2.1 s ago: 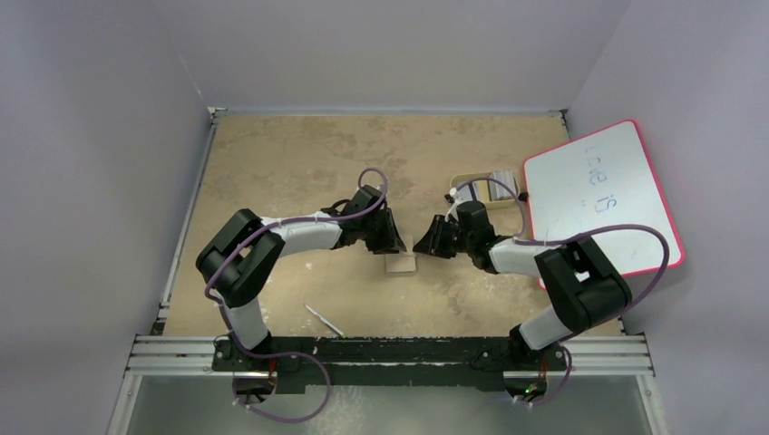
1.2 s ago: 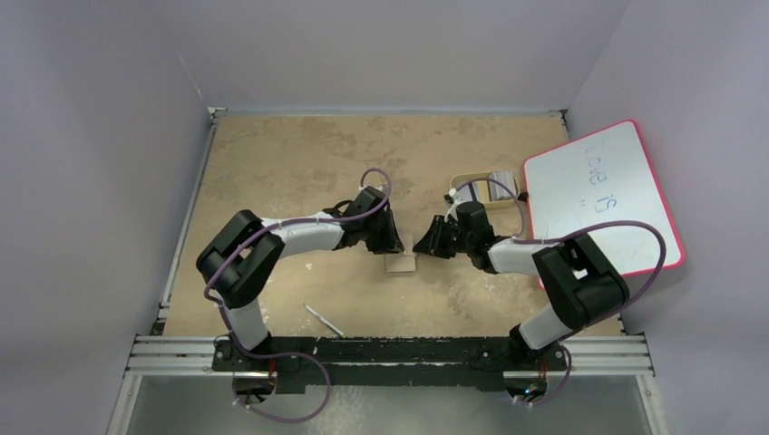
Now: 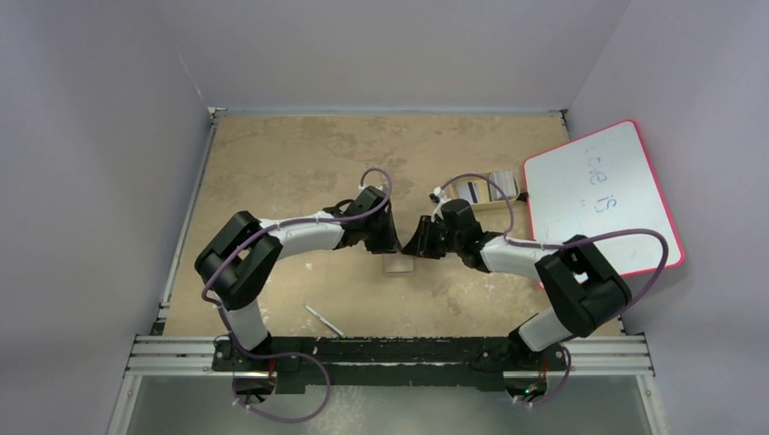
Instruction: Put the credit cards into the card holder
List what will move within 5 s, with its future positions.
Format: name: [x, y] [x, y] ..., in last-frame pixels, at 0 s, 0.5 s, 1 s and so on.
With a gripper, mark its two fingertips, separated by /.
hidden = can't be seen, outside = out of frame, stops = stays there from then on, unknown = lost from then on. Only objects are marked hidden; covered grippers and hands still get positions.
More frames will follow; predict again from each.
robot's left gripper: [396, 249]/[401, 248] [375, 237]/[382, 235] [377, 248]/[383, 247] stops

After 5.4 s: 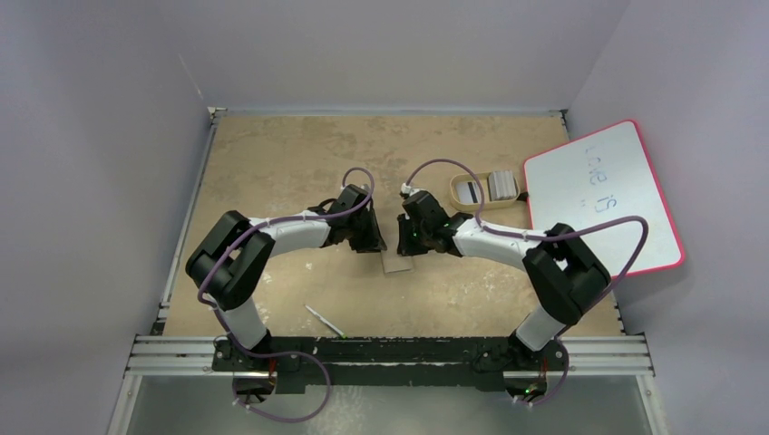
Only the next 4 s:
robot's left gripper: [381, 248]/[386, 247] [381, 249]/[386, 247] [381, 249]/[386, 247] [381, 248]/[386, 247] [380, 247]/[385, 245] [363, 221]/[369, 217] [333, 199]/[350, 193] [296, 192]/[321, 189] [290, 202]/[316, 199]
robot's right gripper: [399, 250]/[402, 250] [400, 250]/[401, 250] [399, 248]/[400, 248] [398, 250]/[398, 250] [398, 252]/[398, 252] [397, 251]/[397, 251] [387, 233]/[405, 229] [402, 205]/[437, 201] [419, 213]/[452, 211]

